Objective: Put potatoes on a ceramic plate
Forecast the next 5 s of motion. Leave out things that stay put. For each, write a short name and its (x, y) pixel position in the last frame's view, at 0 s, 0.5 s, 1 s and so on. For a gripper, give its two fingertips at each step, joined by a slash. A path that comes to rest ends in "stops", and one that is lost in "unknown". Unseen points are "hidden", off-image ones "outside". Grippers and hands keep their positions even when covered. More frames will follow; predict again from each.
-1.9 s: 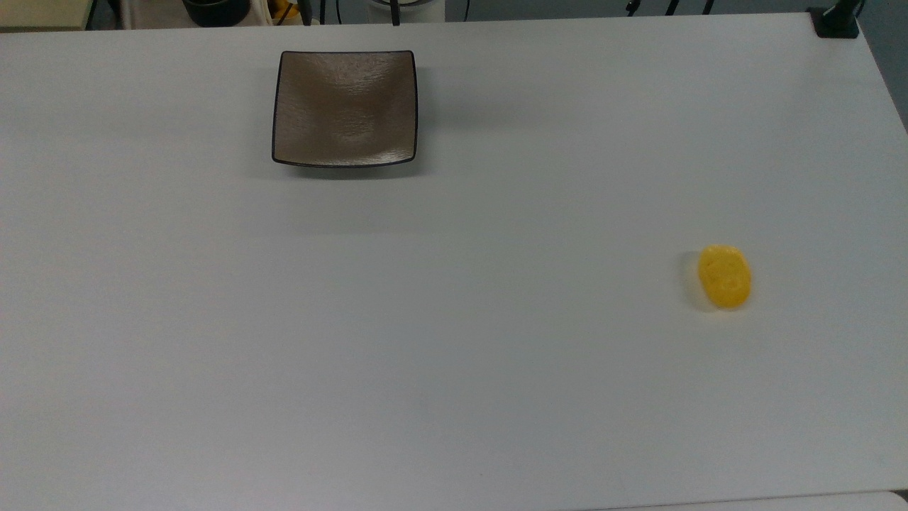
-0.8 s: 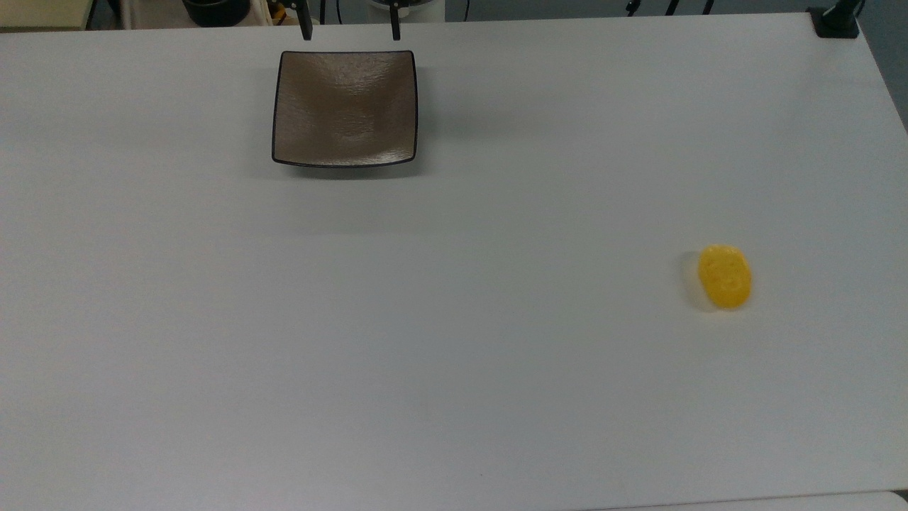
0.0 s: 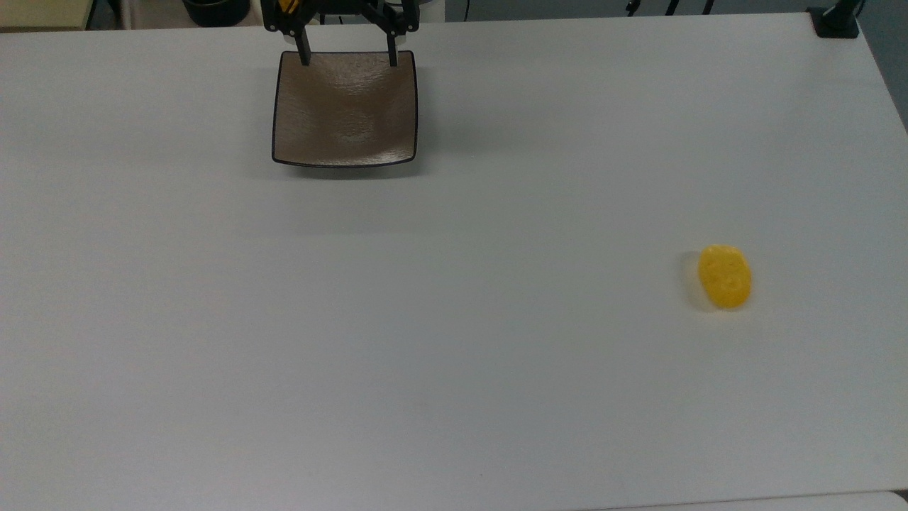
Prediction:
yellow potato: (725, 277) (725, 277) (725, 277) (725, 277) (725, 277) (725, 277) (725, 277) (725, 277) (725, 278) (734, 274) (731, 236)
gripper: (310, 60)/(390, 61) (333, 60)/(413, 57) (417, 90)/(501, 83) (514, 172)/(599, 169) (623, 214)/(704, 209) (672, 244)/(745, 239) (699, 264)/(768, 256) (694, 277)/(758, 270) (694, 281)/(754, 274) (705, 283)/(747, 278) (721, 250)/(769, 245)

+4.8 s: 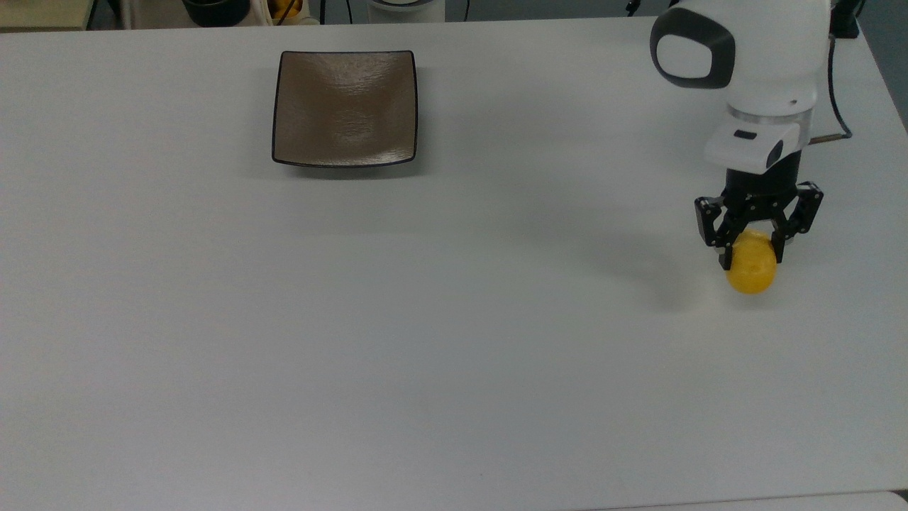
yellow potato: (752, 263) (684, 177) (597, 77) (531, 7) hidden (341, 70) (336, 115) (336, 111) stops
gripper: (728, 267)/(772, 261) (679, 191)/(732, 191) (568, 72)/(622, 73) outside outside (321, 77)/(362, 77) (319, 119)/(356, 120) (310, 119)/(365, 119) (348, 85)/(415, 89) outside outside/(403, 5)

